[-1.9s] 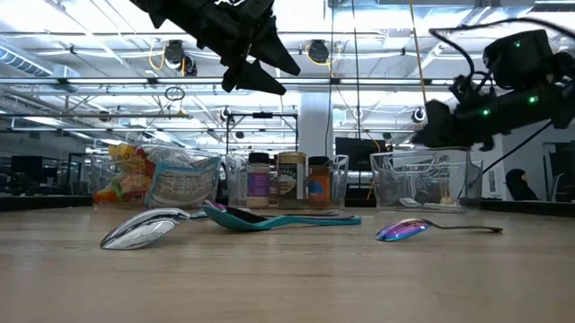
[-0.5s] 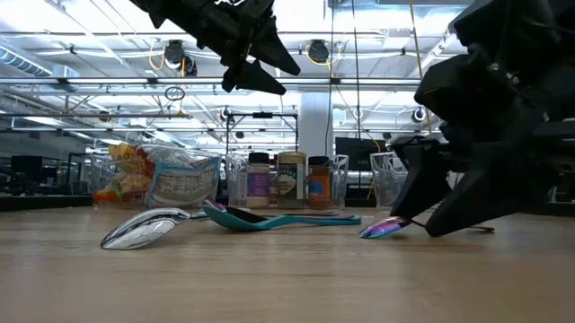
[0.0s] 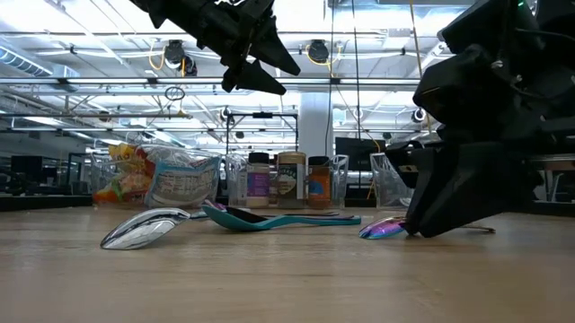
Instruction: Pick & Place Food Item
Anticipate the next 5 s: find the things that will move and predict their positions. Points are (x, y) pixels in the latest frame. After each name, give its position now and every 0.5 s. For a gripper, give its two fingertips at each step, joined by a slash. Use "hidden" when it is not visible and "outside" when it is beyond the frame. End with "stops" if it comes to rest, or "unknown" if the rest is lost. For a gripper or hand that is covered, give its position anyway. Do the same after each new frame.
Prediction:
iridescent spoon: (423, 228) (428, 215) (409, 119) (417, 114) (426, 147) (423, 164) (420, 181) (419, 189) (419, 196) (419, 202) (419, 204)
robot's right gripper: (429, 239)/(418, 235) (417, 211)/(416, 210) (387, 73)/(387, 73) (411, 110)/(411, 110) (429, 137)/(429, 137) (426, 144)/(433, 145) (416, 141)/(428, 144) (405, 138)/(414, 143) (391, 41)/(380, 60) (327, 120)/(314, 120) (311, 234)/(302, 225)

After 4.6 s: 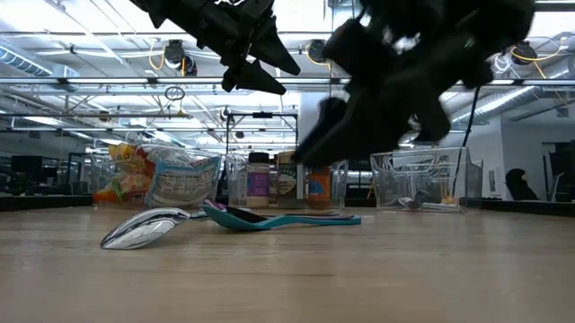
teal plastic spoon: (279, 220) (280, 220) (281, 220) (296, 206) (348, 141) (397, 98) (421, 93) (414, 114) (424, 133) (430, 166) (433, 200)
robot's right gripper: (316, 155)/(305, 151) (312, 236)/(302, 227) (326, 246)/(319, 241) (329, 238)/(328, 237) (360, 136)/(358, 137) (395, 99)/(393, 99) (412, 86)/(411, 87) (403, 101)/(404, 101) (424, 130)/(428, 131) (420, 133)/(432, 137) (390, 52)/(385, 68)

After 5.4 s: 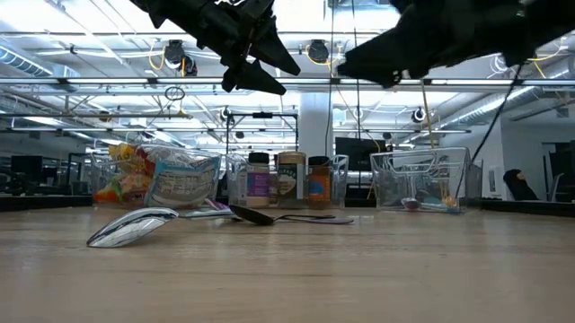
black metal spoon: (279, 216) (279, 216) (274, 216) (341, 218) (356, 218) (353, 218) (383, 173) (413, 127) (407, 91) (415, 106) (431, 138)
purple metal fork: (275, 215) (275, 215) (259, 215) (261, 215) (261, 215) (269, 215) stops
robot's right gripper: (352, 59)/(345, 70) (335, 200)/(331, 195) (354, 243)/(347, 235) (397, 214)/(382, 213) (380, 226)/(361, 217) (412, 255)/(404, 252) (416, 240)/(416, 240) (410, 133)/(410, 133) (390, 69)/(390, 69) (417, 103)/(417, 103) (427, 131)/(428, 131)

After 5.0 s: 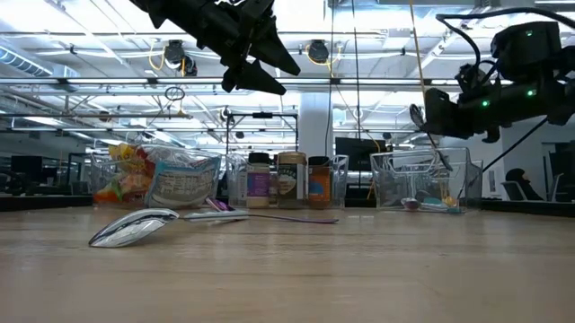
black metal spoon: (431, 138) (428, 189) (428, 201) stops
large silver spoon: (165, 224) (165, 224) (165, 224) (165, 224) (164, 224) (159, 224) (190, 226) (256, 230) (257, 230) (257, 230) (281, 200)
robot's right gripper: (427, 131)/(428, 131) (428, 137)/(439, 139) (397, 101)/(402, 110) (370, 44)/(363, 56) (268, 128)/(264, 128) (216, 207)/(218, 200) (278, 248)/(269, 242) (301, 205)/(285, 202) (319, 201)/(291, 191) (297, 253)/(277, 239) (298, 256)/(290, 251)

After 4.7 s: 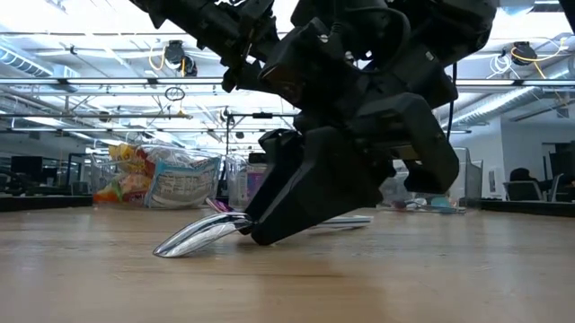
large silver spoon: (257, 230) (297, 180) (338, 131) (402, 66) (417, 74) (422, 107) (427, 137) (429, 168) (428, 198) stops
robot's right gripper: (298, 255)/(281, 243) (295, 254)/(294, 253) (326, 159)/(325, 159) (381, 61)/(381, 61) (393, 38)/(393, 38) (411, 91)/(412, 91) (414, 123)/(415, 124) (412, 127)/(419, 129) (407, 123)/(420, 128) (369, 63)/(371, 74) (314, 115)/(314, 119)

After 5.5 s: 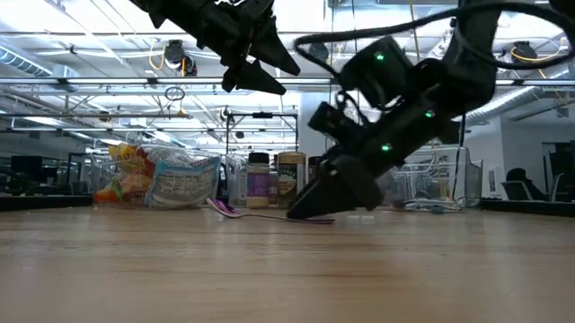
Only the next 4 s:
purple metal fork: (268, 215) (263, 216) (256, 216) (250, 216) (244, 215) (332, 193) (402, 154) (413, 103) (409, 97)
robot's right gripper: (304, 211)/(304, 204) (275, 201)/(281, 198) (271, 200)/(278, 196) (267, 243)/(273, 234) (314, 275)/(314, 275) (345, 231)/(345, 231) (396, 148)/(396, 148) (401, 83)/(401, 83) (403, 82)/(403, 82)

